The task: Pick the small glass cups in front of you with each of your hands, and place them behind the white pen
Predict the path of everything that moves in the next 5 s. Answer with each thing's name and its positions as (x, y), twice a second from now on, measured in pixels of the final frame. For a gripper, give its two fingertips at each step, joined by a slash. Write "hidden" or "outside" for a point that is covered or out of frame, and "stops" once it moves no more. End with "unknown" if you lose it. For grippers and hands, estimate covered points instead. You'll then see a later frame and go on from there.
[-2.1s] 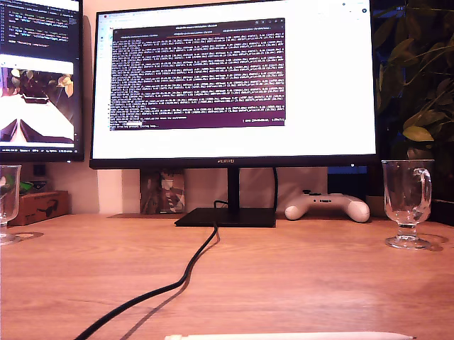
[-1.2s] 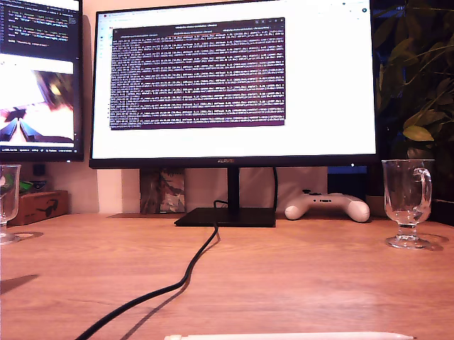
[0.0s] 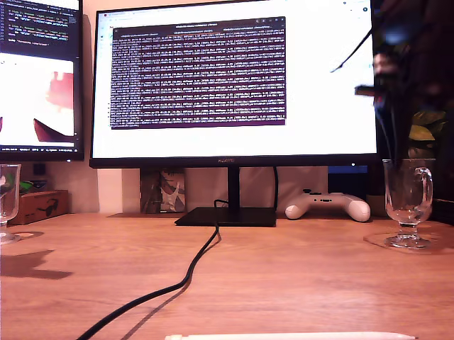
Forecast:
clear glass cup with handle: (407, 202) (404, 201) (399, 201) (395, 200) (391, 199) (388, 199) (384, 198) (381, 199) (378, 200) (371, 190) (361, 151)
clear glass cup with handle: (3, 203) (3, 203) (3, 203) (3, 203) (3, 203) (3, 203) (3, 203) (5, 202) (8, 201) (14, 195) (23, 170)
right gripper: (397, 169)/(404, 162) (404, 187)/(411, 180) (407, 191)/(410, 188) (403, 189)/(407, 187) (400, 189)/(403, 186) (397, 188)/(400, 185) (393, 187)/(396, 185) (390, 188)/(394, 186) (387, 188)/(391, 186) (382, 177)/(385, 175) (375, 142)/(380, 140)

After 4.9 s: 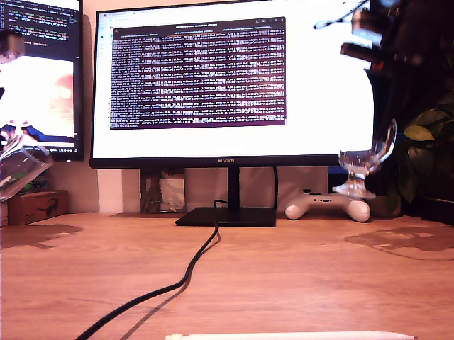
clear glass cup with handle: (365, 149) (346, 158) (329, 165) (326, 184) (334, 212) (332, 222) (331, 227) (330, 232) stops
clear glass cup with handle: (16, 172) (52, 163) (91, 140) (130, 111) (155, 103) (171, 93) (177, 83) (182, 72) (182, 66) (179, 99) (186, 119)
left gripper: (1, 151)/(4, 147) (43, 136)/(46, 133) (83, 111)/(87, 108) (116, 85)/(121, 81) (140, 77)/(146, 71) (154, 65)/(161, 59) (159, 55)/(166, 46) (163, 45)/(171, 34) (155, 36)/(163, 29) (147, 75)/(151, 66) (155, 100)/(158, 91)
right gripper: (378, 141)/(382, 140) (364, 144)/(370, 142) (351, 146)/(357, 144) (352, 164)/(358, 161) (363, 195)/(370, 191) (363, 202)/(374, 198) (364, 200)/(384, 195) (365, 198)/(394, 193) (404, 101)/(431, 96) (404, 43)/(433, 55) (401, 37)/(430, 53)

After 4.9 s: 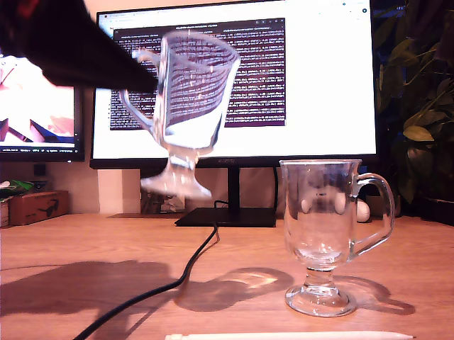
clear glass cup with handle: (330, 232) (330, 232) (330, 232) (337, 232) (345, 232) stops
clear glass cup with handle: (185, 112) (188, 149) (220, 175) (240, 208) (244, 235) (243, 236) stops
left gripper: (155, 93)/(158, 83) (155, 130)/(158, 122) (189, 156)/(192, 147) (210, 184)/(213, 176) (215, 218)/(216, 205) (211, 228)/(214, 216) (210, 179)/(206, 169) (133, 157)/(138, 150) (72, 159)/(70, 153) outside outside
right gripper: (401, 37)/(430, 52) (401, 37)/(430, 54) (400, 37)/(429, 55) (399, 36)/(428, 56) (396, 35)/(426, 57) (396, 35)/(426, 57) (396, 35)/(426, 57) (399, 39)/(419, 44) outside outside outside

